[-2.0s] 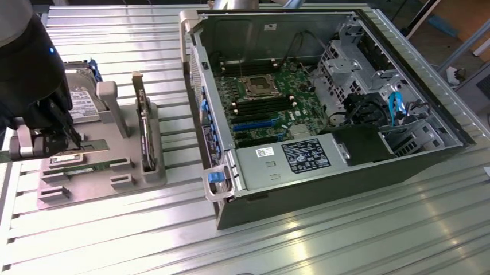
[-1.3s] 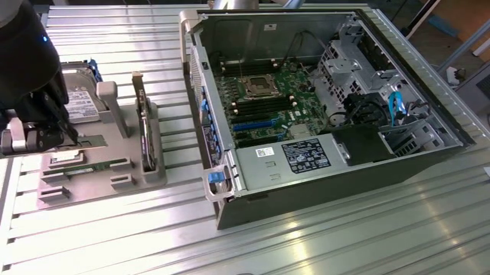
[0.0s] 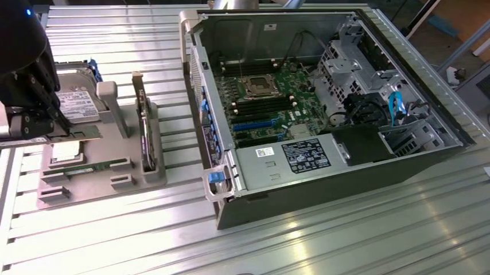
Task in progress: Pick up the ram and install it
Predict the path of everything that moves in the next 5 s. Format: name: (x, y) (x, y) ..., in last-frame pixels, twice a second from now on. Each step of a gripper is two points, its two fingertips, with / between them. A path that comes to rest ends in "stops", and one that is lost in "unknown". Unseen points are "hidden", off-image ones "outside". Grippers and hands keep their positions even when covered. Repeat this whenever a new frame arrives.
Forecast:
green RAM stick: (34, 138) (32, 135) (30, 133) (30, 132) (31, 132) (41, 131) (53, 129) (69, 126) (86, 124) (103, 121) (118, 120)
gripper: (61, 127)/(61, 129) (59, 124)/(58, 126) (56, 121)/(56, 122) (56, 120)/(55, 122) (56, 120)/(56, 122) (64, 119)/(64, 121) (76, 118)/(76, 119) (94, 115)/(94, 117) (113, 113)/(113, 115) (128, 111)/(128, 113) (142, 110)/(142, 111)

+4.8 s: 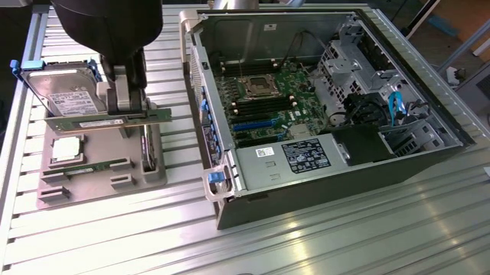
green RAM stick: (113, 121) (124, 119) (134, 117) (145, 116) (154, 115) (184, 111) (212, 108) (244, 103) (256, 101) (267, 100) (278, 98)
gripper: (137, 110)/(137, 112) (151, 109)/(151, 110) (160, 107)/(160, 109) (168, 106)/(169, 108) (178, 105)/(178, 107) (200, 102)/(201, 104) (234, 98)/(235, 100) (262, 95)/(262, 96) (279, 93)/(280, 94) (286, 92)/(286, 93) (295, 91)/(295, 92)

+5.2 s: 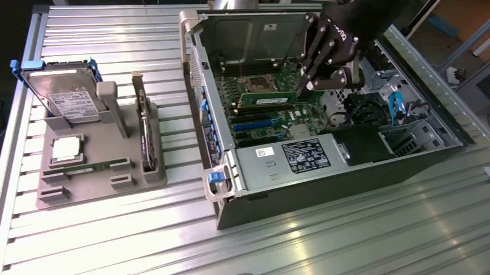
green RAM stick: (280, 98) (289, 97) (295, 96) (300, 95) stops
gripper: (301, 90)/(302, 91) (312, 89)/(312, 90) (318, 88)/(319, 89) (320, 88)/(320, 89) (320, 88)/(321, 89) (322, 88)/(322, 89) stops

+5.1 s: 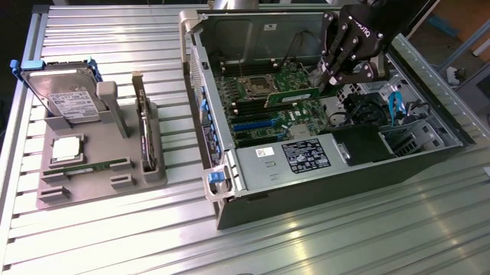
green RAM stick: (302, 95) (299, 89) (296, 83) (293, 78) (291, 74) (289, 69) (287, 65) (285, 60) (283, 57) stops
gripper: (323, 85)/(324, 86) (320, 79)/(321, 80) (317, 73)/(317, 74) (314, 68)/(315, 69) (312, 64)/(312, 65) (308, 58)/(309, 59) (306, 54)/(306, 55) (303, 50)/(303, 51) (301, 46)/(301, 47) stops

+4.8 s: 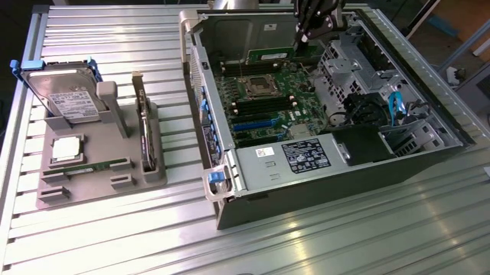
green RAM stick: (281, 54) (281, 54) (280, 55) (279, 57) (277, 63) (275, 68) (274, 72) (272, 76) (271, 80) (269, 84) (268, 88)
gripper: (299, 43)/(300, 44) (299, 43)/(300, 44) (299, 44)/(299, 44) (298, 46)/(298, 47) (295, 52)/(296, 53) (293, 59)/(293, 60) (291, 63)/(292, 64) (290, 66)/(290, 67) (288, 70)/(289, 71) (286, 75)/(287, 76) (285, 79)/(285, 80)

